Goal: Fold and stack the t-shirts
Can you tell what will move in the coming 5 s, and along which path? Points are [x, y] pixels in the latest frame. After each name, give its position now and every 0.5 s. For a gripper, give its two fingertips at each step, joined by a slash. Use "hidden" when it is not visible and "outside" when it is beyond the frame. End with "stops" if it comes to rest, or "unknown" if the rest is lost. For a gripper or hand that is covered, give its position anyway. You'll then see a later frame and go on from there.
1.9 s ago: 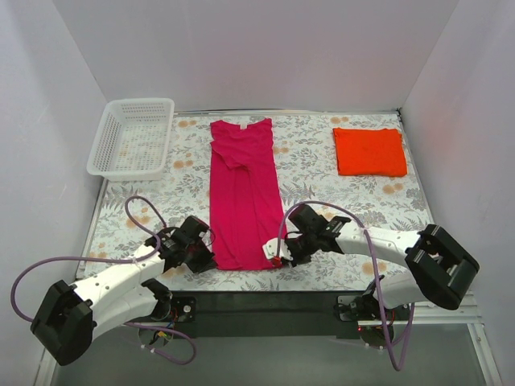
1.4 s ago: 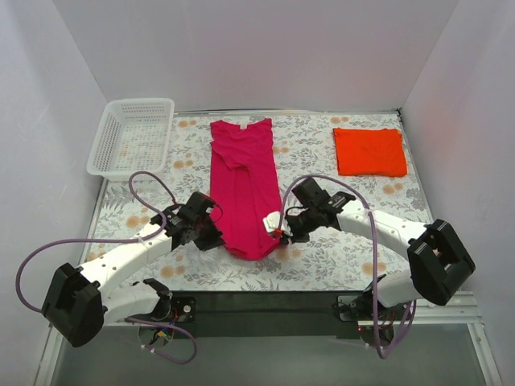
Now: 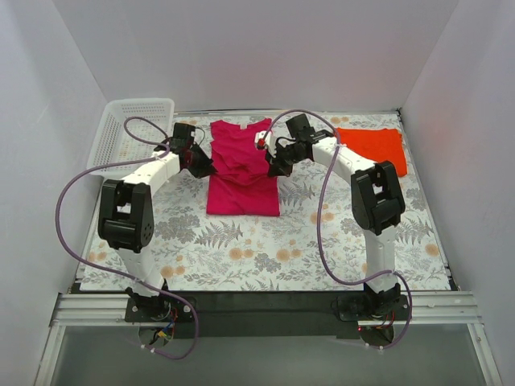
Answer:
magenta t-shirt: [242, 169] [242, 168] [241, 166] [241, 165] [241, 164] [241, 164] [241, 164] [241, 164] [241, 164] [257, 199] [261, 205]
robot's left gripper: [214, 172]/[216, 170] [214, 166]/[216, 165] [213, 162]/[215, 160] [214, 163]/[215, 161] [213, 162]/[215, 160] [207, 157]/[217, 147] [204, 198]/[216, 190] [203, 207]/[216, 198] [210, 203]/[213, 201] [230, 244]/[232, 243] [229, 247]/[231, 246]
robot's right gripper: [268, 176]/[269, 174] [267, 167]/[267, 166] [267, 165]/[267, 164] [267, 158]/[268, 156] [267, 155]/[268, 153] [268, 152]/[275, 144] [273, 217]/[271, 203] [273, 206]/[273, 191] [272, 203]/[272, 198] [299, 237]/[299, 235] [304, 247]/[304, 245]

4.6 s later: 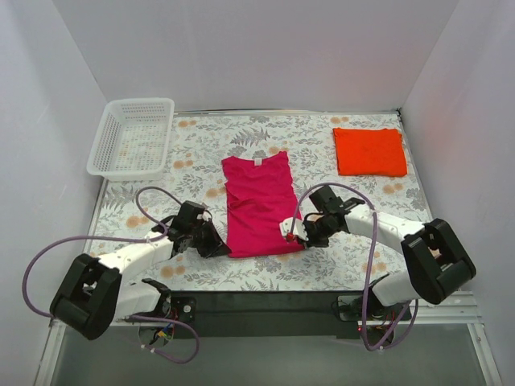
magenta t-shirt: [261, 207] [261, 203] [260, 191] [261, 175] [260, 165] [259, 156] stops
robot's left gripper: [229, 251]/[231, 250] [230, 244]/[231, 242] [223, 205]/[225, 203] [227, 169]/[229, 167] [228, 153]/[229, 151] [225, 137]/[227, 136] [226, 138]/[228, 136] [224, 141]/[225, 139] [211, 126]/[220, 116] [242, 144]/[247, 139] [247, 147]/[251, 141]
robot's right gripper: [305, 247]/[304, 245] [303, 243]/[302, 241] [293, 190]/[293, 188] [288, 161]/[288, 159] [290, 144]/[291, 142] [288, 128]/[289, 127] [289, 134]/[290, 133] [287, 131]/[289, 130] [284, 131]/[298, 122] [269, 154]/[271, 152] [266, 164]/[268, 164]

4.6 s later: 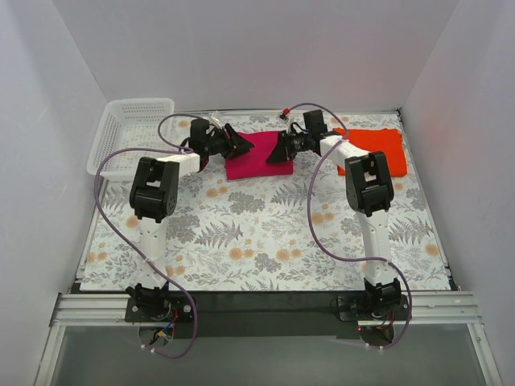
robot's left gripper: [248, 150]/[253, 145] [243, 147]/[247, 140] [234, 145]/[240, 137] [239, 132]/[244, 126] [247, 161]/[252, 154] [241, 175]/[246, 168] [234, 137]/[241, 130] [236, 144]/[242, 136] [231, 137]/[237, 129] [211, 137]/[219, 132] [202, 176]/[212, 172]
robot's right gripper: [266, 161]/[268, 160] [267, 165]/[269, 165] [266, 166]/[270, 165] [283, 140]/[286, 139] [273, 163]/[275, 163] [276, 166]/[280, 166] [289, 157]/[293, 154] [291, 164]/[295, 160] [287, 159]/[300, 155] [274, 144]/[290, 144] [277, 153]/[279, 154]

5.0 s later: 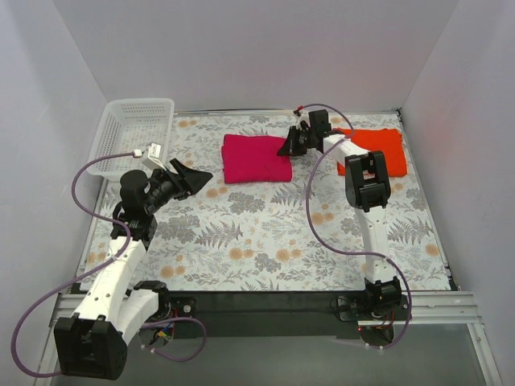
magenta t-shirt: [257, 159] [265, 175] [268, 182] [263, 184] [255, 186] [249, 189] [248, 189] [248, 189] [250, 190] [254, 193] [296, 190]
robot's left gripper: [201, 177]/[212, 174] [205, 199]/[214, 195] [206, 198]/[215, 194] [206, 198]/[215, 194] [207, 200]/[215, 196] [207, 212]/[214, 205] [217, 197]/[226, 190] [219, 197]/[228, 191] [220, 196]/[230, 190] [218, 198]/[228, 192] [202, 181]/[215, 174]
robot's right gripper: [278, 155]/[280, 155] [292, 181]/[299, 181] [300, 175]/[314, 175] [287, 174]/[300, 173] [273, 175]/[284, 175] [261, 176]/[276, 172] [260, 176]/[274, 172] [258, 177]/[271, 172] [253, 181]/[263, 178] [263, 183]/[265, 183] [307, 179]/[308, 177]

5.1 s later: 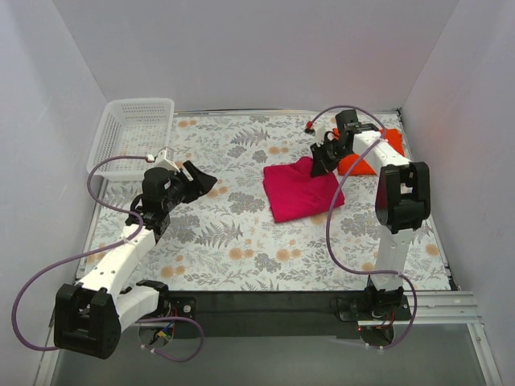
magenta t-shirt: [303, 190] [340, 151] [345, 150] [355, 145] [358, 142] [359, 143] [360, 139] [361, 135] [363, 136] [365, 140] [367, 142]
robot's left gripper: [202, 185]/[216, 178] [203, 192]/[217, 185] [204, 192]/[217, 185] [204, 193]/[217, 187] stops
robot's right gripper: [312, 175]/[314, 173] [342, 139]/[344, 137] [350, 136]/[352, 135] [360, 130]/[362, 129] [363, 128]/[365, 126] [364, 128]/[366, 126] [362, 127]/[364, 126] [365, 118]/[368, 117] [367, 120]/[369, 118] [370, 126]/[373, 124] [375, 127]/[377, 126]

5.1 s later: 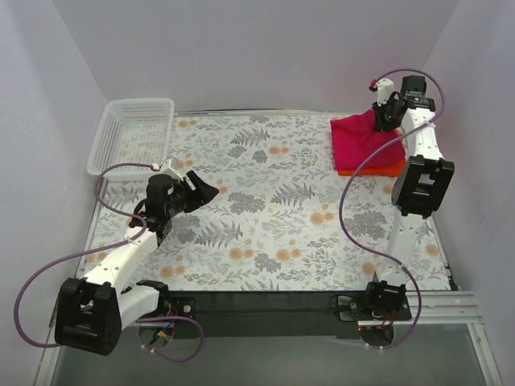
robot's right gripper: [377, 129]/[379, 128] [377, 132]/[391, 126] [384, 132]/[401, 127] [385, 128]/[391, 126] [388, 140]/[397, 138] [359, 128]/[367, 125] [342, 149]/[347, 148] [345, 144]/[351, 142] [379, 141]/[387, 140] [384, 158]/[390, 158] [382, 151]/[393, 150]

